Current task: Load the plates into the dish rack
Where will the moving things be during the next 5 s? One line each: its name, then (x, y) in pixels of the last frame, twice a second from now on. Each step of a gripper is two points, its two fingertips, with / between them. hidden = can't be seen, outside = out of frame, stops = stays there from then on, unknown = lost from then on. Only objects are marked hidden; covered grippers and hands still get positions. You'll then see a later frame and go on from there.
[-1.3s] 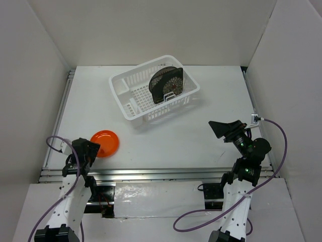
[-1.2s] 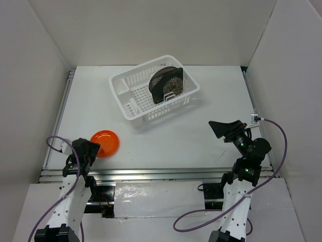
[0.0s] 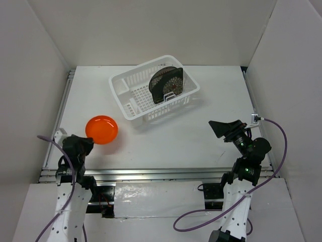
orange plate: (102, 130) (115, 89) (152, 70) (172, 74) (170, 77) (170, 84) (170, 91) (171, 94) stops
robot's left gripper: (90, 138)/(90, 138) (97, 90)/(97, 90) (138, 63)/(138, 63) (160, 67)/(160, 67) (160, 68)/(160, 68) (162, 76)/(162, 76) (162, 84)/(162, 84) (164, 85)/(164, 85) (162, 85)/(167, 90) (160, 83)/(168, 91) (157, 66)/(171, 75)
robot's right gripper: (210, 121)/(217, 123) (211, 120)/(217, 123) (213, 118)/(221, 122) (215, 117)/(223, 122) stops

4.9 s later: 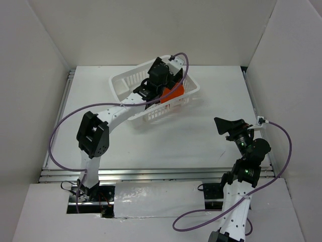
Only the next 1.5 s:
robot's left gripper: (158, 67)/(172, 76) (143, 80)/(161, 88) (125, 111)/(143, 117) (116, 114)/(133, 118)

